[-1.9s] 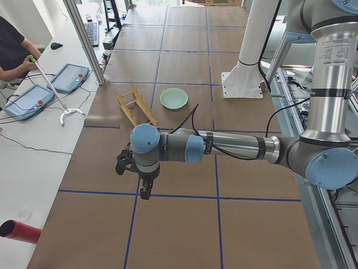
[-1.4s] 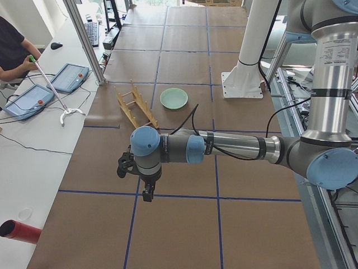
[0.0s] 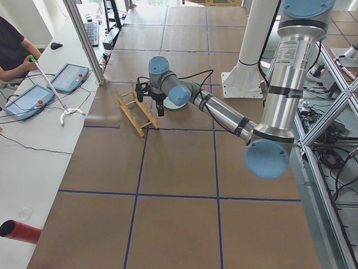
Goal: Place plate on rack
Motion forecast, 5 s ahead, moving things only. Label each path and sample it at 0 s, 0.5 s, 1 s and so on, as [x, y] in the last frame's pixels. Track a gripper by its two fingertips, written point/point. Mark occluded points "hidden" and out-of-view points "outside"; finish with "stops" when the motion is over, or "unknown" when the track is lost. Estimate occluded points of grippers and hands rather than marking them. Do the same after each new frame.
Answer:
light green plate: [174, 99] [174, 99] [174, 99] [174, 99] [174, 99] [172, 97] [167, 91] [159, 81] [144, 70] [126, 67] [118, 71]
robot gripper: [161, 116]/[162, 114] [169, 101]/[170, 99] [174, 91]/[175, 89] [173, 92]/[174, 90] [172, 93]/[173, 91] [169, 91]/[170, 89] [164, 82]/[164, 81] [156, 70]/[157, 68] [144, 60]/[144, 58] [127, 60]/[127, 58] [120, 64]/[120, 62]

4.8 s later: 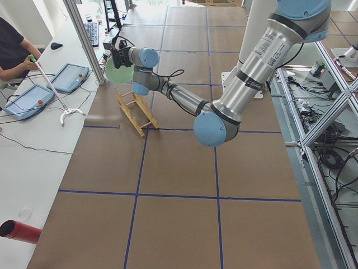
light green plate: [119, 69] [118, 73] [117, 77] [121, 81] [124, 84] stops
robot gripper: [121, 63]/[121, 61] [119, 66]/[119, 64] [118, 70]/[118, 68] [122, 73]/[122, 71] [125, 77]/[125, 75] [126, 80]/[126, 78] [126, 81]/[125, 78] [125, 83]/[125, 80] [124, 98]/[125, 95] [127, 123]/[128, 120] [139, 159]/[141, 157]

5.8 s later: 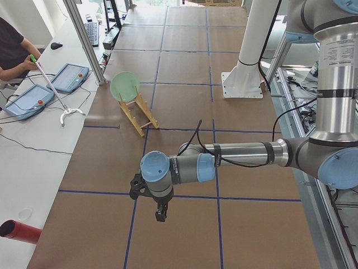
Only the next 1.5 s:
robot gripper: [160, 221]/[162, 219] [155, 212]/[157, 209] stops

